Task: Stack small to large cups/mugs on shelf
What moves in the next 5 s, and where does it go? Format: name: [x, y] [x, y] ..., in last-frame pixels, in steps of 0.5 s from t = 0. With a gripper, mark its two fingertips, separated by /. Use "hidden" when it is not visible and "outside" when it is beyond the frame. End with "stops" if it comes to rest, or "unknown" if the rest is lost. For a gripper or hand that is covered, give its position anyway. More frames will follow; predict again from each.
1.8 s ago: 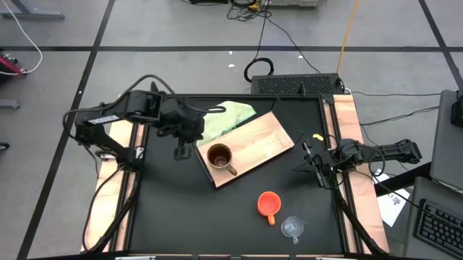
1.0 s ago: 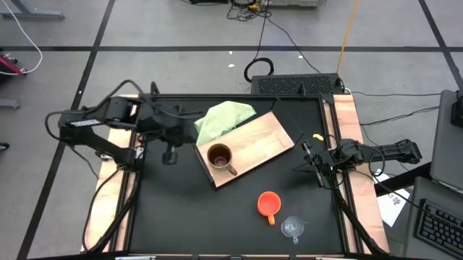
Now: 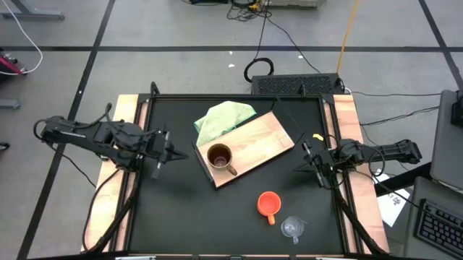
left gripper: [189, 157]/[189, 155] [189, 156]/[189, 155] [186, 161]/[186, 159] [184, 168]/[184, 167] [185, 172]/[185, 171] stops
right gripper: [292, 169]/[293, 171] [292, 169]/[293, 171] [292, 169]/[293, 171] [292, 169]/[293, 171] [292, 169]/[293, 171] [293, 169]/[294, 171] [296, 169]/[297, 171] [299, 169]/[300, 171] [292, 173]/[293, 175] [282, 177]/[283, 179] [277, 184]/[279, 186]

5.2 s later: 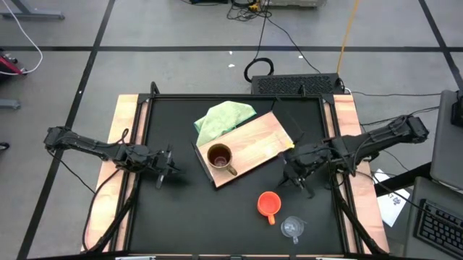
right gripper: [276, 187]/[277, 188] [273, 193]/[275, 194] [272, 198]/[273, 200] [267, 200]/[270, 203] [264, 199]/[269, 204] [266, 198]/[268, 200] [267, 198]/[269, 200] [270, 198]/[271, 199] [270, 198]/[272, 199] [269, 197]/[271, 198] [268, 195]/[270, 195]

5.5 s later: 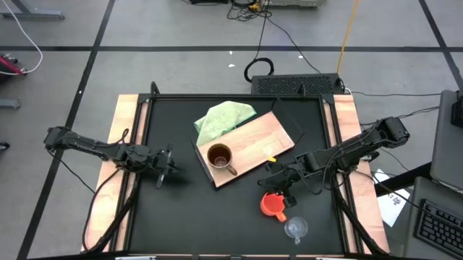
orange mug: [273, 205] [272, 204] [272, 203] [273, 201] [273, 200] [277, 194] [279, 185] [283, 175] stops
right gripper: [266, 194]/[269, 192] [266, 193]/[269, 192] [266, 192]/[269, 191] [267, 188]/[270, 187] [268, 187]/[271, 186] [272, 182]/[273, 181] [277, 171]/[278, 169] [282, 162]/[282, 160] stops

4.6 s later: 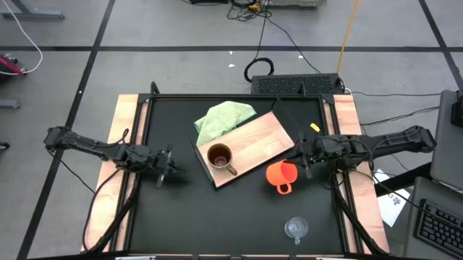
orange mug: [281, 175] [282, 175] [281, 172] [277, 167] [271, 162] [268, 161] [267, 156] [260, 151] [256, 150] stops
right gripper: [283, 162]/[283, 160] [283, 162]/[283, 160] [281, 159]/[281, 157] [277, 153]/[277, 151] [269, 149]/[269, 147] [264, 148]/[265, 145] [263, 143]/[264, 140] [256, 138]/[258, 136] [251, 138]/[253, 136] [248, 138]/[251, 136] [247, 139]/[249, 136]

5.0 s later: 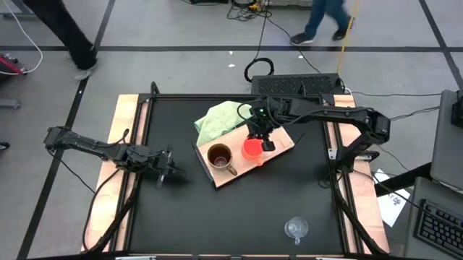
right gripper: [247, 139]/[249, 136] [245, 140]/[247, 138] [245, 140]/[247, 138] [246, 141]/[248, 138] [246, 143]/[249, 140] [246, 143]/[248, 141] [246, 143]/[248, 141] [246, 143]/[248, 144] [245, 141]/[247, 146] [245, 139]/[248, 145] [248, 137]/[251, 142]

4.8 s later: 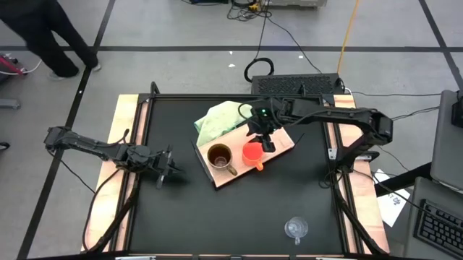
right gripper: [246, 136]/[249, 142] [252, 139]/[253, 142] [256, 144]/[258, 146] [264, 151]/[265, 154] [273, 162]/[274, 164] [277, 176]/[278, 177] [279, 180]/[280, 181] [285, 184]/[287, 186] [292, 188]/[293, 190] [296, 192]/[297, 193] [299, 195]/[300, 197]

